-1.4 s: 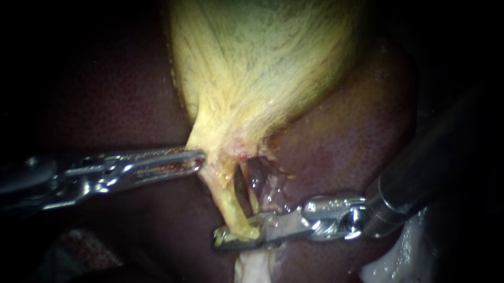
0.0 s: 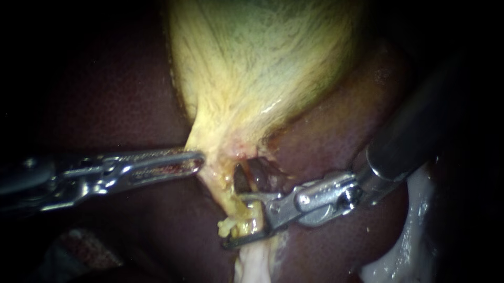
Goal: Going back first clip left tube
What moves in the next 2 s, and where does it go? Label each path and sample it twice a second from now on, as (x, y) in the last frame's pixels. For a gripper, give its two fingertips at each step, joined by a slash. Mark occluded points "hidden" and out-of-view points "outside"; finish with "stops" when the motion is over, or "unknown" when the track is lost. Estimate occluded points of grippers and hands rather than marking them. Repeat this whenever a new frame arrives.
yellowish cystic duct tube: (227, 198) (226, 198) (225, 198) (228, 196) (240, 195)
left gripper: (204, 156)/(202, 164) (203, 156)/(201, 164) (202, 155)/(201, 163) (209, 152)/(207, 160) (231, 152)/(228, 160)
right gripper: (235, 197)/(224, 244) (250, 192)/(248, 240) (282, 171)/(283, 221) (301, 161)/(303, 212) (303, 162)/(306, 213)

